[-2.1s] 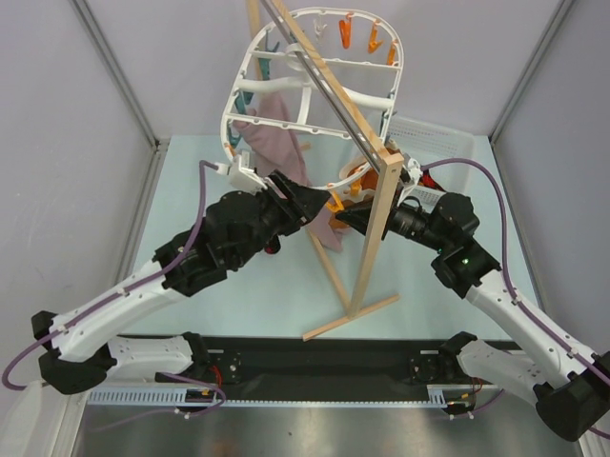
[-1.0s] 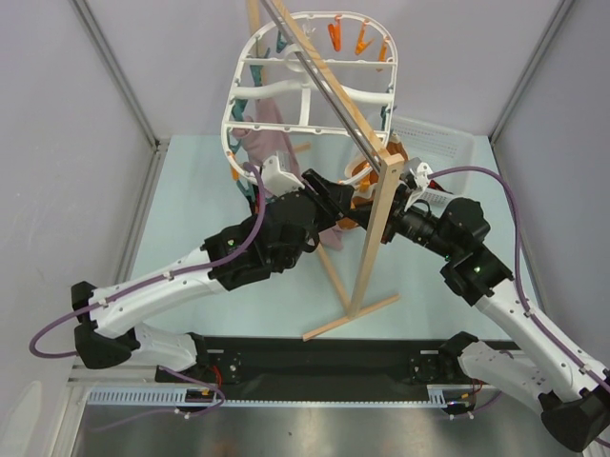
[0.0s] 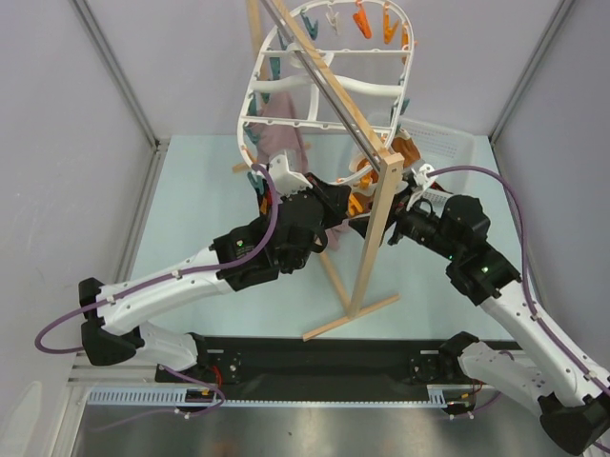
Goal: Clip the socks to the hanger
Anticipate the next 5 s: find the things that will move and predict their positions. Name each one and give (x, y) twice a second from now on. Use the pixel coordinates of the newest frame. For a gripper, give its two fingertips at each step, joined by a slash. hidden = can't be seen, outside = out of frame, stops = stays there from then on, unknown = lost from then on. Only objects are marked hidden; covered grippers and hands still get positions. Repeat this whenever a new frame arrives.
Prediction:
red and black argyle sock: (425, 180) (425, 180) (425, 180) (425, 180) (425, 180) (425, 174) (425, 171) (427, 178) (428, 177) (431, 172) (433, 167)
white round clip hanger: (325, 91) (320, 92) (315, 94) stops
robot's right gripper: (351, 220)/(369, 204) (424, 165)/(449, 165) (435, 150)/(455, 159) (416, 152)/(436, 158) (395, 172)/(413, 172) (414, 172)/(414, 172) (440, 167)/(440, 167) (431, 185)/(447, 187) (412, 174)/(425, 174) (416, 179)/(418, 179) (425, 157)/(425, 157)

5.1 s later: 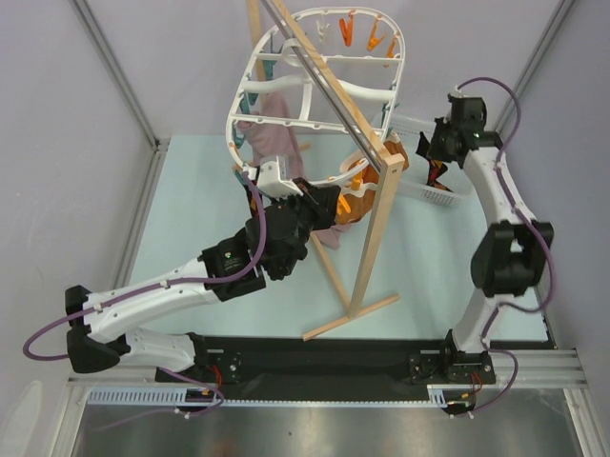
red and black argyle sock: (434, 166) (409, 231) (383, 264) (360, 262) (350, 260) (344, 260) (341, 258) (339, 255) (337, 253) (326, 238) (316, 237)
orange-brown sock: (356, 197) (354, 200) (352, 202) (352, 202) (352, 202) (352, 202) (352, 202) (352, 202) (352, 202) (351, 203) (349, 209)
robot's left gripper: (335, 187)/(337, 187) (331, 190)/(332, 189) (328, 192)/(330, 192) (328, 192)/(330, 192) (328, 192)/(330, 192) (329, 192)/(330, 192) (330, 193)/(331, 192) (330, 192)/(332, 192) (324, 195)/(335, 192) (310, 203)/(334, 198) (275, 224)/(302, 224)
robot's right gripper: (429, 155)/(430, 155) (419, 210)/(419, 210) (383, 239)/(383, 239) (358, 236)/(358, 236) (352, 229)/(352, 229) (346, 233)/(346, 233) (345, 230)/(345, 230) (343, 227)/(343, 227) (342, 224)/(342, 224) (338, 222)/(341, 222) (350, 237)/(364, 235)

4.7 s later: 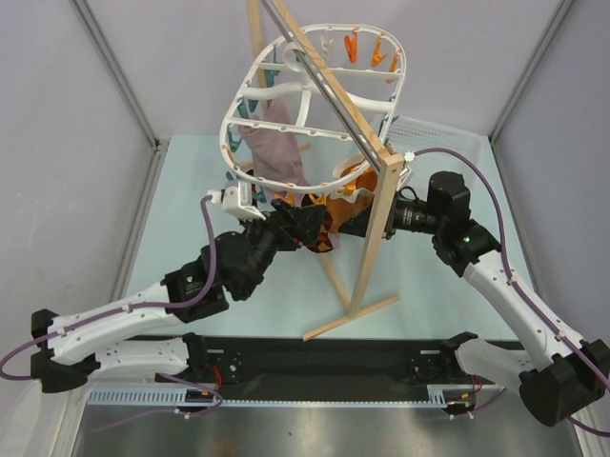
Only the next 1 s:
red and black argyle sock: (317, 227) (316, 246) (311, 232)
robot's left gripper: (295, 209)/(323, 205) (257, 243)/(282, 244) (265, 276)/(283, 280)
robot's right gripper: (339, 227)/(346, 227) (364, 253)/(387, 252) (381, 267)/(400, 270)

